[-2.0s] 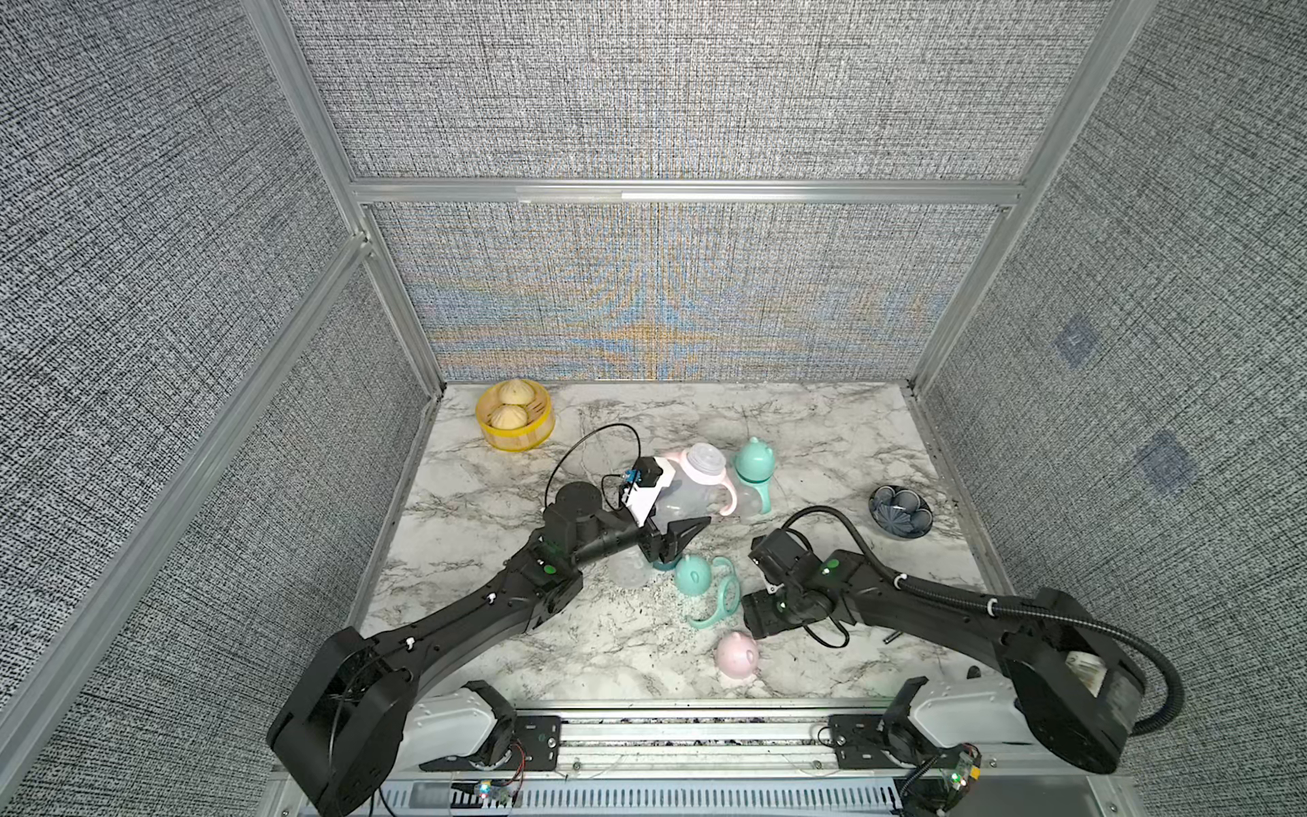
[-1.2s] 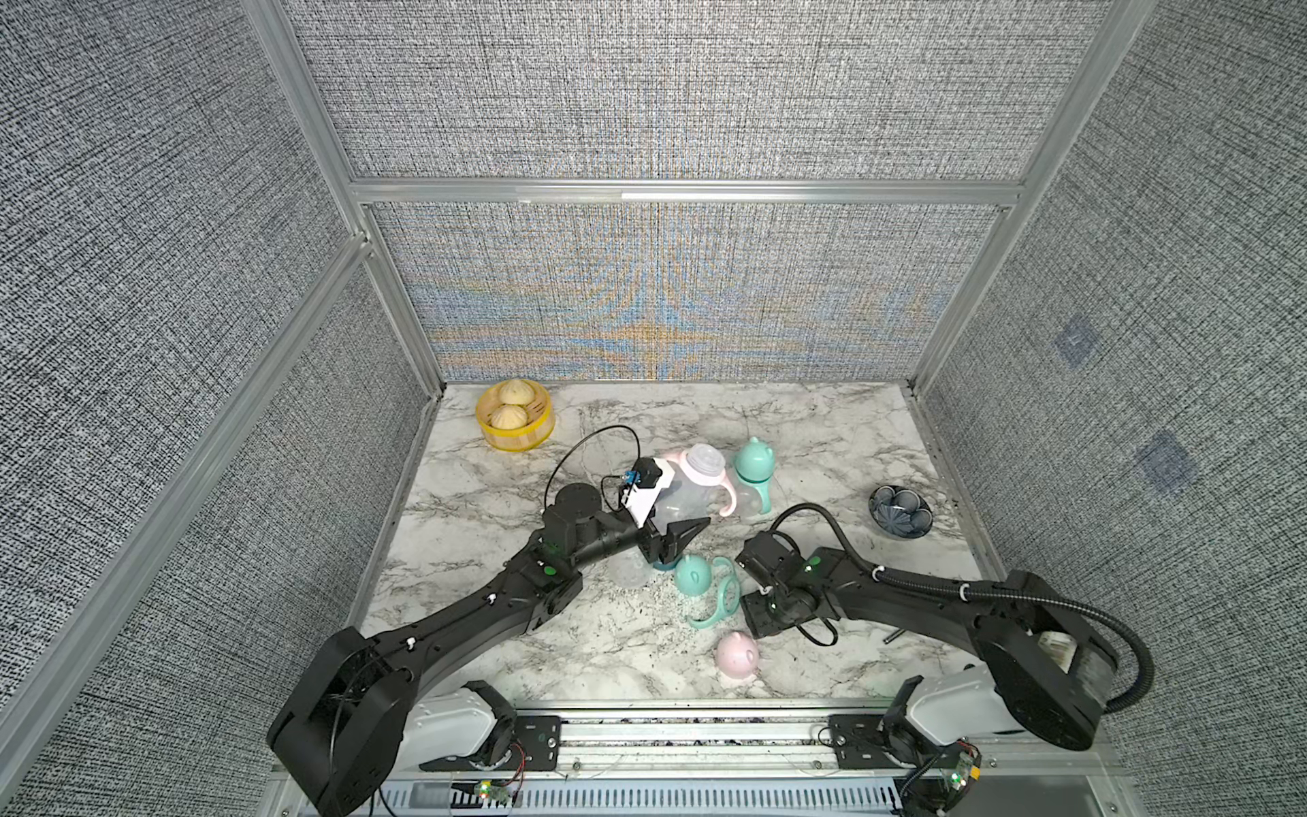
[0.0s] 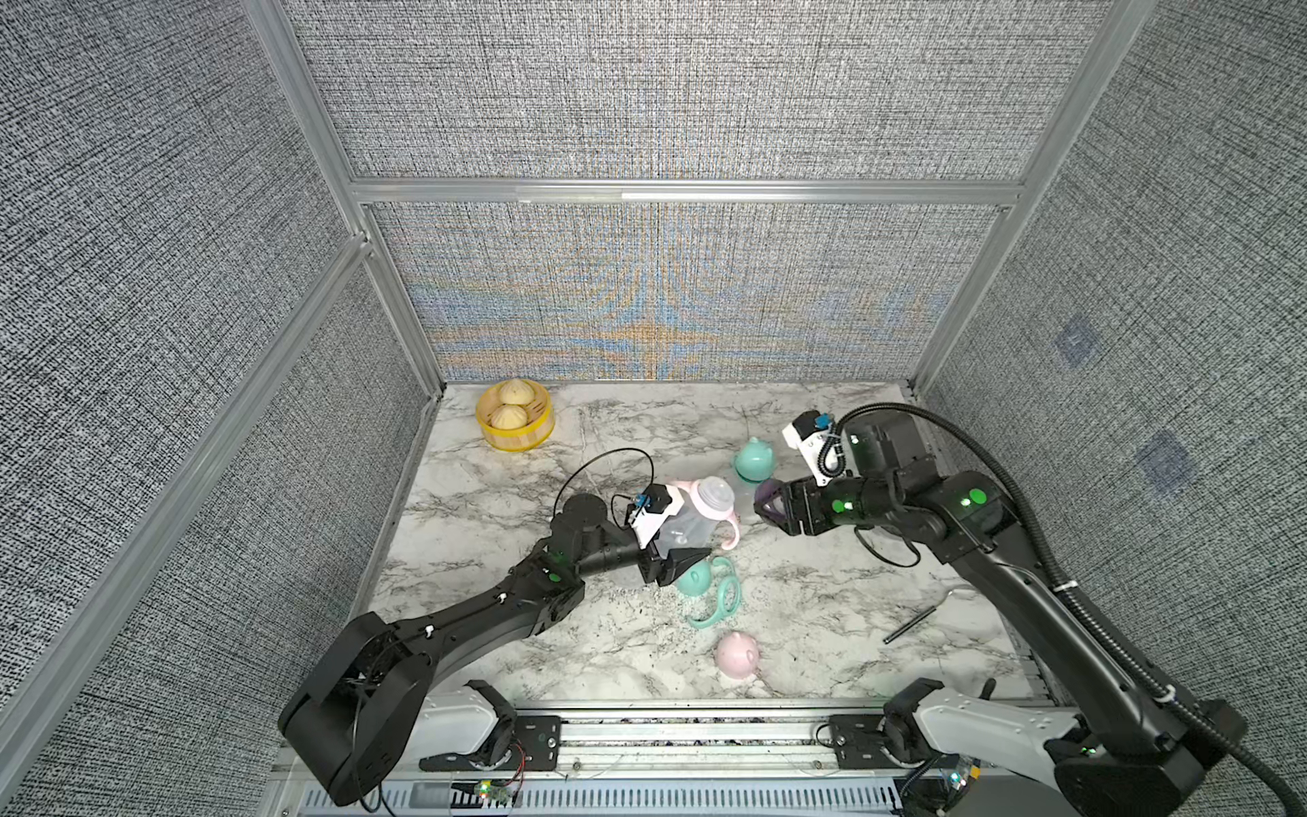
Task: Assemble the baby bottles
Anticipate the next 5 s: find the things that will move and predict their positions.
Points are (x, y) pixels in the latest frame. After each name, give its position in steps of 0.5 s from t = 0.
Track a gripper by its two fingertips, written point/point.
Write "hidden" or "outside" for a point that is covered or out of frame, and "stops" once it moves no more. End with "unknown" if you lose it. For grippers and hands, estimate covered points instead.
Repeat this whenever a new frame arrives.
clear bottle with pink handles: (696, 519) (700, 528) (704, 536) (707, 543) (707, 543) (705, 545) (709, 542) (716, 536) (714, 525) (716, 522) (727, 527)
purple nipple collar: (772, 500) (761, 506) (750, 511) (740, 514) (734, 513) (727, 518) (733, 516) (740, 508) (735, 490) (734, 486) (748, 486)
robot's left gripper: (690, 511)/(709, 550) (702, 526)/(720, 568) (704, 529)/(721, 573) (702, 529)/(720, 573) (701, 530)/(719, 573) (691, 523)/(716, 564) (689, 516)/(720, 554) (699, 502)/(733, 539) (700, 496)/(734, 533) (716, 501)/(741, 542) (736, 516)/(755, 558)
robot's right gripper: (758, 506)/(787, 497) (739, 500)/(761, 488) (727, 520)/(750, 507) (728, 525)/(751, 512) (720, 527)/(743, 514) (710, 523)/(737, 516) (708, 512)/(745, 521) (713, 505)/(755, 518) (742, 509)/(781, 513) (750, 510)/(779, 490) (737, 496)/(763, 470)

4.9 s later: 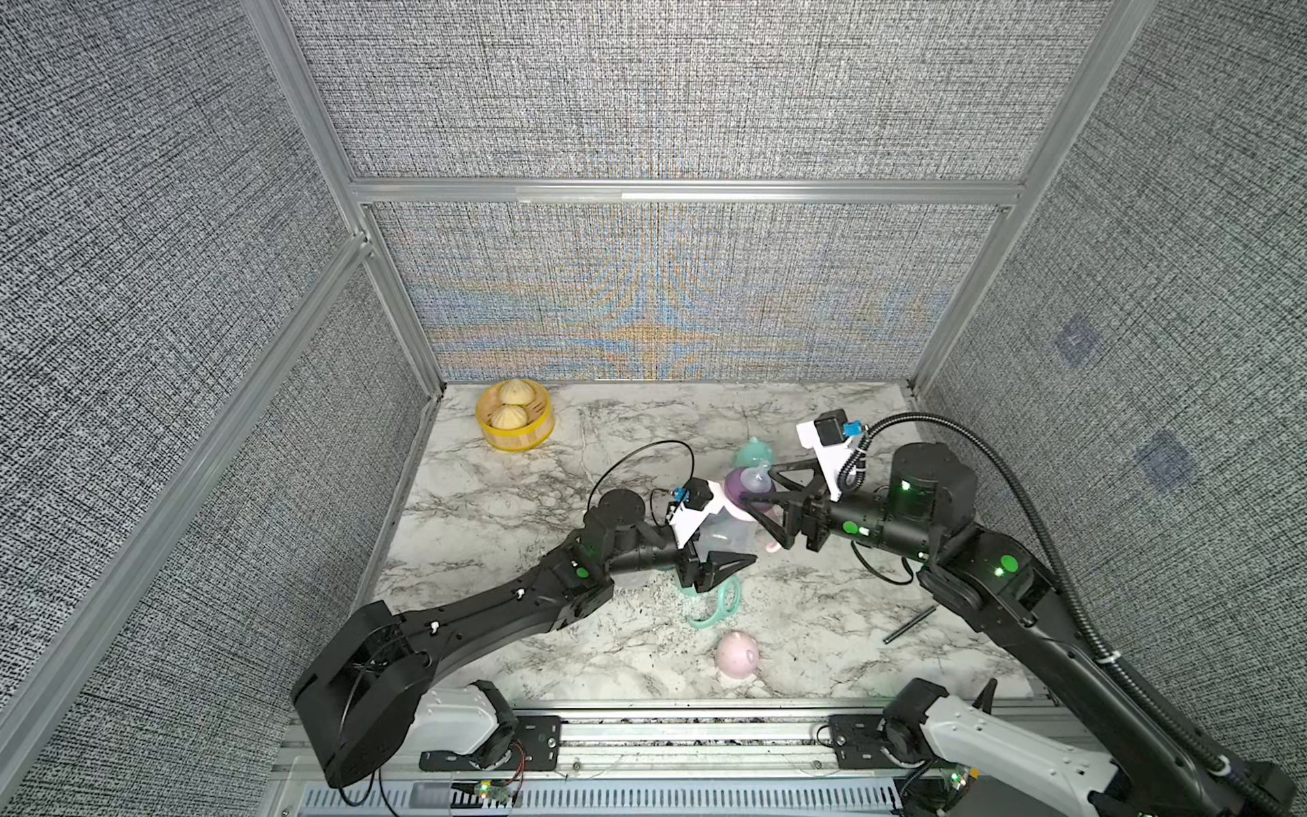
clear bottle with pink handles: (727, 527) (728, 526) (729, 524) (726, 515) (728, 501) (729, 492) (727, 496) (727, 514) (727, 525) stops
purple nipple collar: (747, 486) (749, 485) (749, 484) (746, 476) (747, 462) (745, 452) (744, 459) (746, 479) (749, 491) stops
robot's left gripper: (735, 515)/(754, 557) (739, 516)/(756, 558) (737, 516)/(756, 557) (723, 497)/(750, 534) (723, 483)/(753, 518) (720, 485)/(752, 515) (716, 489)/(747, 519) (731, 511)/(753, 549) stops
robot's right gripper: (740, 498)/(766, 472) (734, 499)/(759, 473) (736, 492)/(755, 474) (728, 480)/(757, 467) (725, 460)/(760, 457) (712, 482)/(748, 474) (731, 495)/(765, 482) (755, 499)/(791, 483) (727, 498)/(757, 483) (731, 499)/(757, 489) (740, 493)/(771, 483)

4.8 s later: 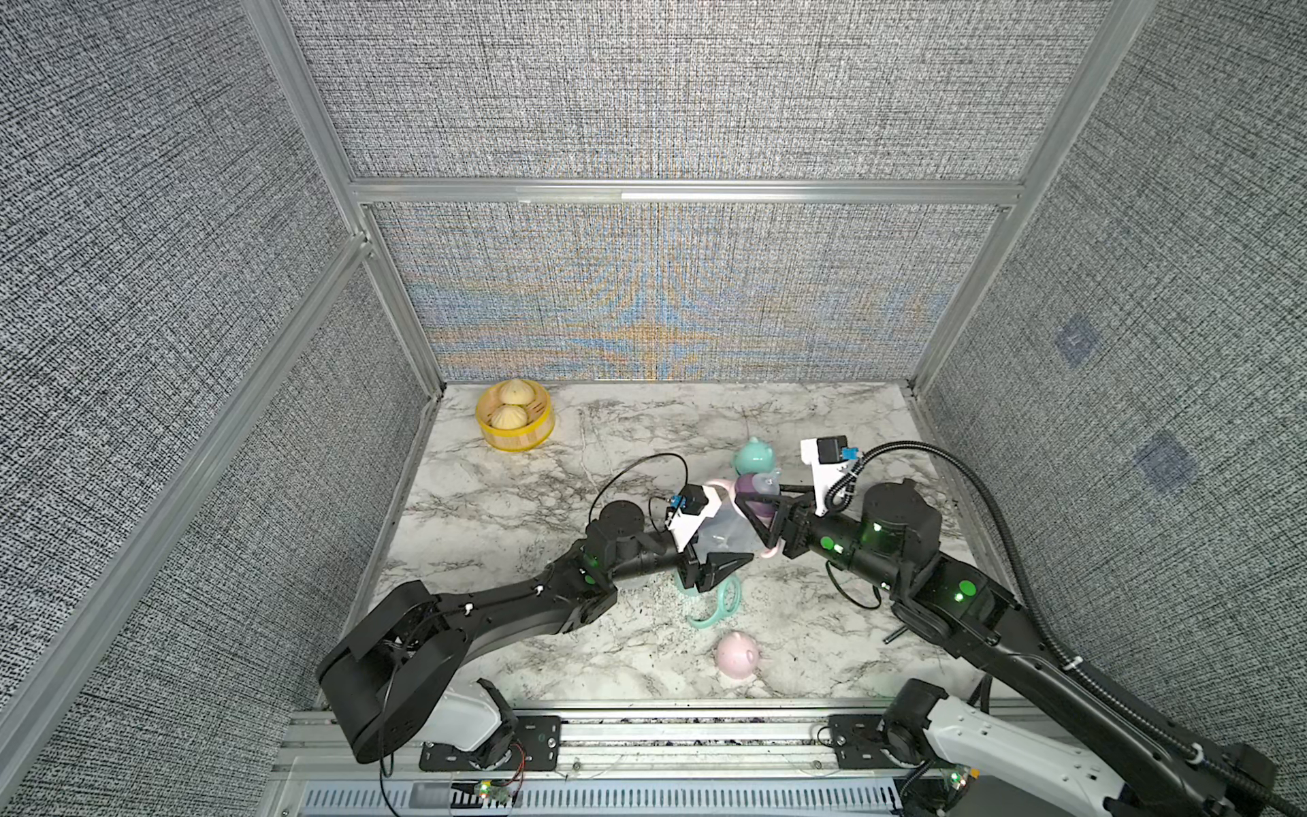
robot's left gripper: (731, 514)/(751, 554) (736, 514)/(755, 554) (737, 516)/(755, 556) (737, 516)/(755, 556) (736, 513)/(755, 553) (727, 503)/(753, 544) (714, 490)/(753, 523) (707, 483)/(747, 514) (726, 498)/(753, 536) (740, 518)/(758, 557) (741, 517)/(759, 556)
robot's right gripper: (740, 495)/(765, 488) (740, 491)/(772, 480) (738, 484)/(767, 474) (736, 484)/(765, 474) (738, 484)/(762, 476) (739, 479)/(765, 475) (730, 464)/(763, 467) (747, 454)/(787, 453) (756, 492)/(787, 476) (743, 492)/(769, 473) (739, 488)/(761, 471)

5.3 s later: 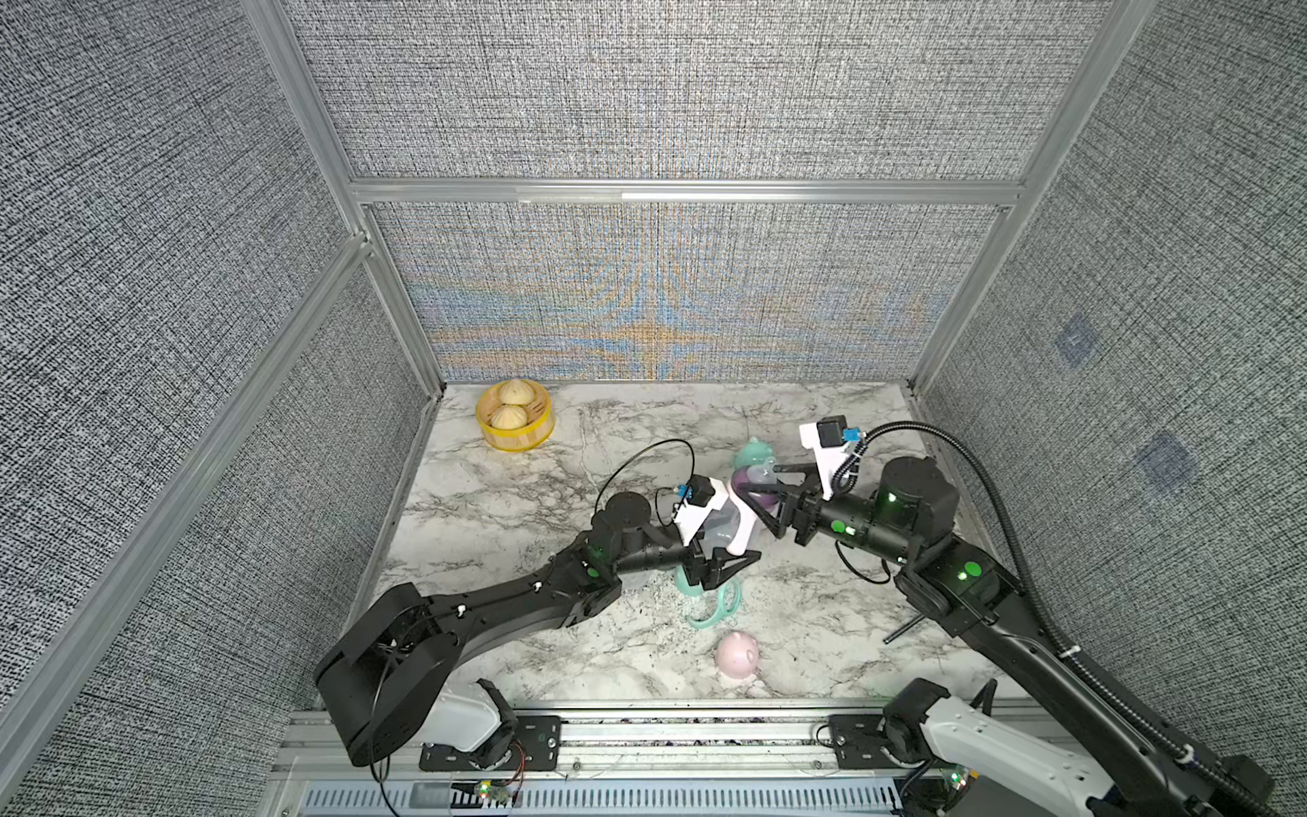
clear bottle with pink handles: (729, 519) (721, 513) (715, 511) (715, 513) (715, 515) (714, 508) (707, 500) (697, 496) stops
purple nipple collar: (754, 484) (743, 476) (735, 474) (737, 477) (739, 480) (731, 471) (708, 470) (692, 473) stops
robot's left gripper: (739, 514)/(758, 553) (721, 499)/(751, 534) (711, 496)/(743, 530) (717, 500)/(747, 536) (715, 502)/(745, 537) (688, 490)/(732, 531) (643, 489)/(692, 519) (616, 484)/(668, 505) stops
robot's right gripper: (739, 487)/(760, 471) (729, 481)/(756, 470) (723, 478)/(754, 470) (716, 475)/(747, 468) (720, 473)/(746, 468) (711, 461)/(740, 449) (686, 465)/(715, 449) (672, 476)/(699, 460) (673, 479)/(700, 464) (672, 472)/(707, 454) (692, 472)/(730, 452)

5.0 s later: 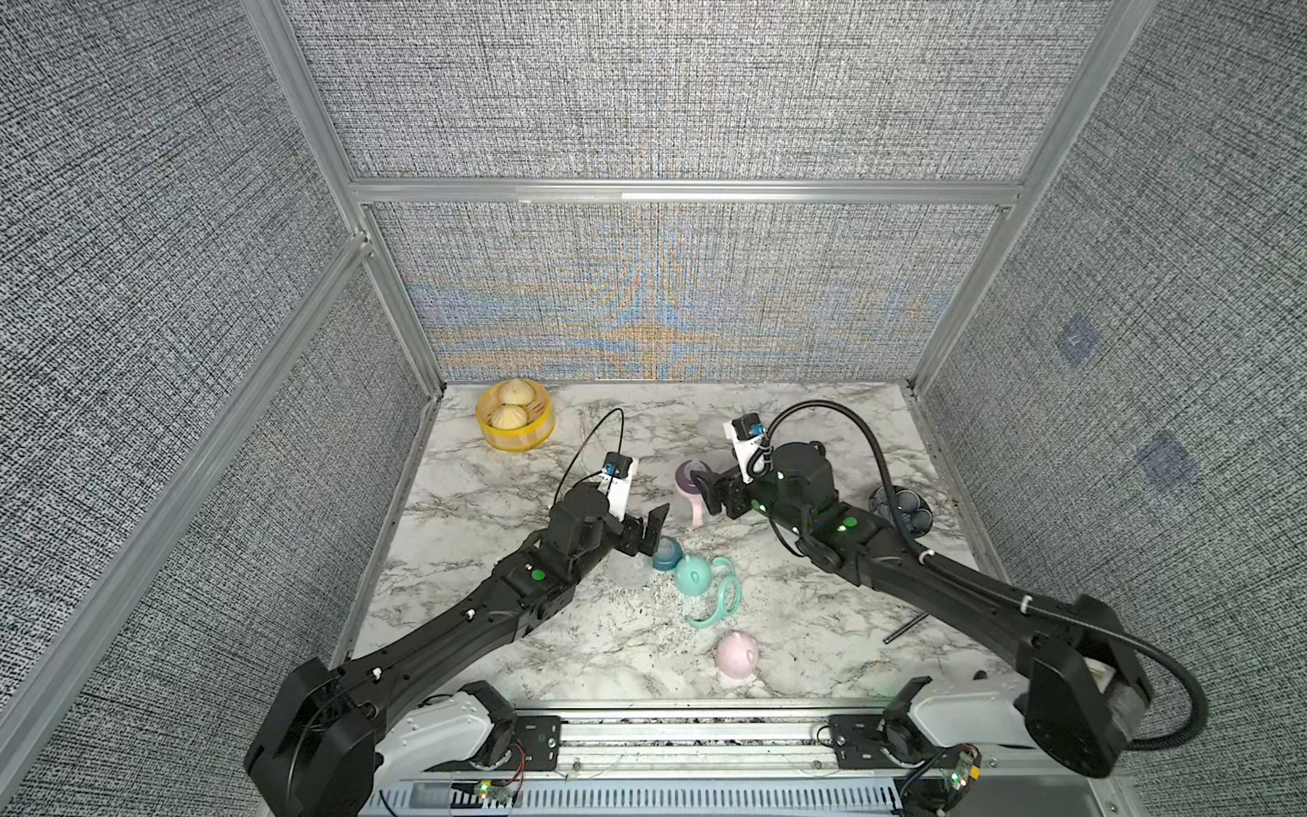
robot's right gripper: (692, 472)/(730, 452) (725, 548)/(764, 524) (730, 649)/(764, 616) (725, 668)/(757, 639) (717, 669)/(748, 642) (717, 673)/(748, 645) (716, 666)/(745, 641) (718, 645)/(747, 620) (719, 650)/(748, 625) (726, 661)/(756, 638) (727, 657)/(756, 635)

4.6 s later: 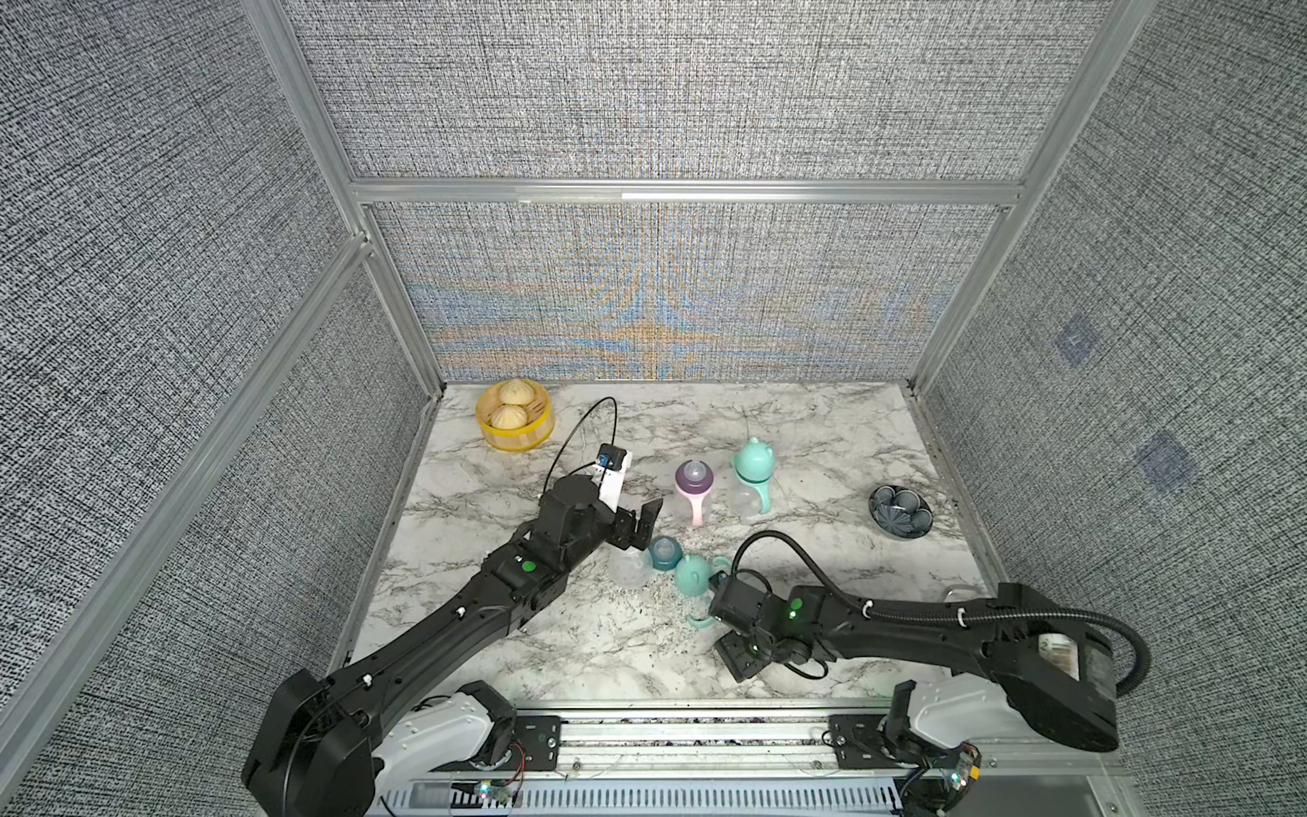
pink dome cap: hidden hidden hidden hidden hidden hidden hidden (766, 548) (739, 506) (719, 486) (712, 487)
robot's left gripper: (609, 479)/(660, 501) (610, 480)/(660, 502) (610, 482)/(660, 503) (610, 482)/(661, 504) (611, 482)/(662, 504) (613, 482)/(663, 505) (620, 487)/(668, 512) (657, 503)/(690, 548) (691, 505)/(717, 562) (699, 471)/(732, 528) (705, 467)/(734, 516)
robot's right gripper: (725, 660)/(755, 636) (729, 656)/(757, 636) (735, 647)/(762, 632) (742, 639)/(778, 622) (754, 648)/(794, 631) (758, 648)/(794, 635) (755, 619)/(785, 610) (746, 553)/(772, 552) (716, 504)/(734, 506) (700, 492)/(713, 495) (690, 492)/(700, 496)

